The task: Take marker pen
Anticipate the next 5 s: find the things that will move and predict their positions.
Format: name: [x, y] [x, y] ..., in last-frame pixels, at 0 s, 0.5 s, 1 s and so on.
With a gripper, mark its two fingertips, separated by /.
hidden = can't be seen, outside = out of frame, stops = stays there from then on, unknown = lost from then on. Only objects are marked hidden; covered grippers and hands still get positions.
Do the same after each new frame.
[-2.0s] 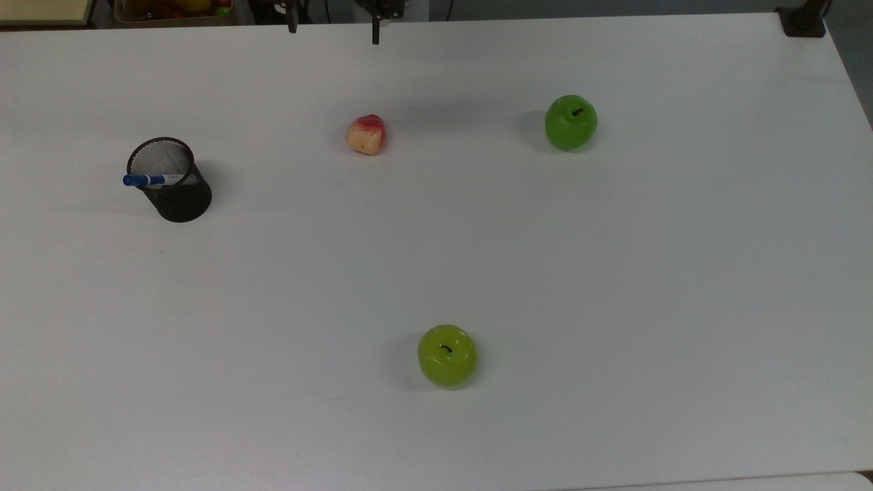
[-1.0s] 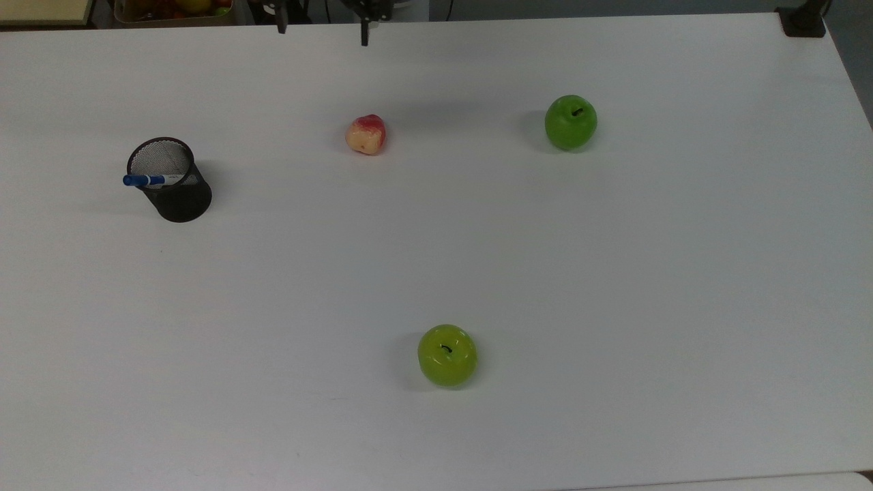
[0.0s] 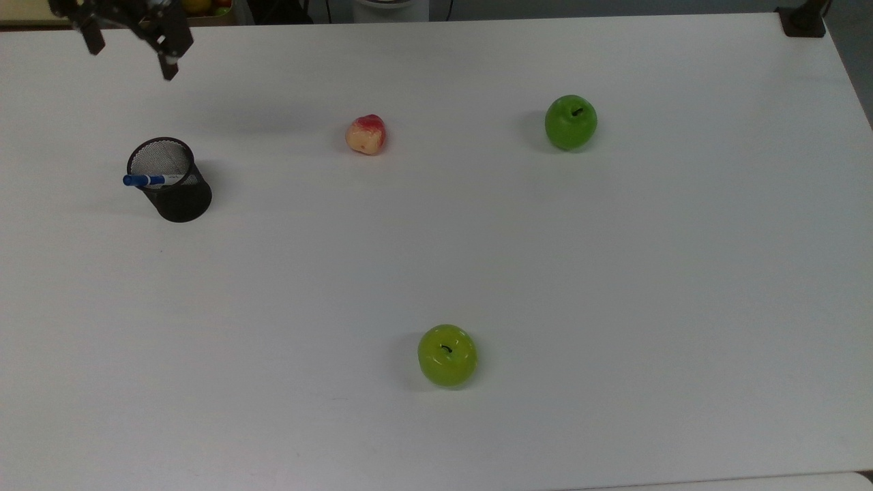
blue and white marker pen: [158, 180] [158, 180] [158, 180] [158, 180] [158, 180] [156, 179] [155, 179] [148, 173] [123, 152] [109, 128] [183, 151]
gripper: [99, 55]/[167, 79] [80, 104]/[144, 128] [91, 151]/[152, 174] [103, 173]/[158, 193] [122, 186]/[144, 194] [129, 189]/[139, 192] [129, 189]/[139, 192] [122, 186]/[133, 190] [87, 154]/[99, 159] [66, 121]/[78, 126] [143, 150]/[156, 154]

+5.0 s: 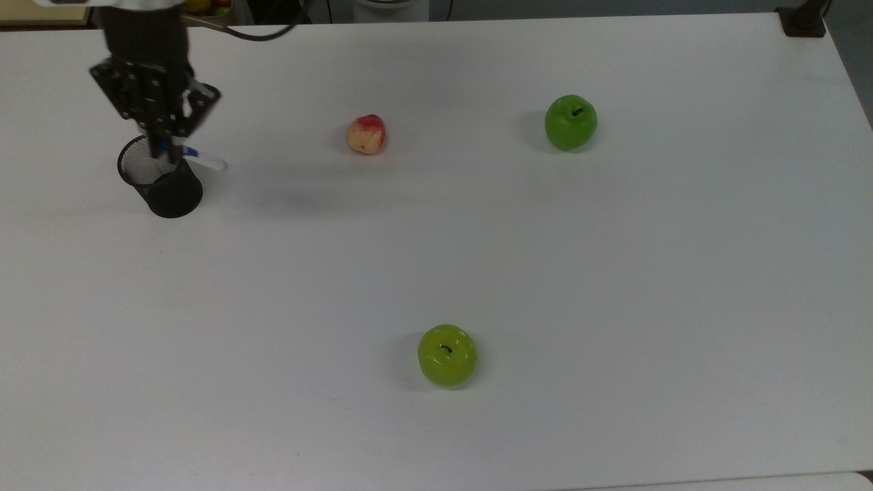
blue and white marker pen: [192, 154] [306, 155] [386, 134] [433, 147] [438, 157] [439, 174] stops
gripper: [155, 153]/[167, 157] [292, 163]/[305, 166] [381, 147]/[394, 148] [430, 167]/[441, 167] [432, 180]/[443, 180] [427, 180]/[447, 180] [410, 176]/[470, 176] [409, 175]/[470, 175] [344, 92]/[414, 98] [297, 6]/[371, 15] [286, 4]/[360, 14]

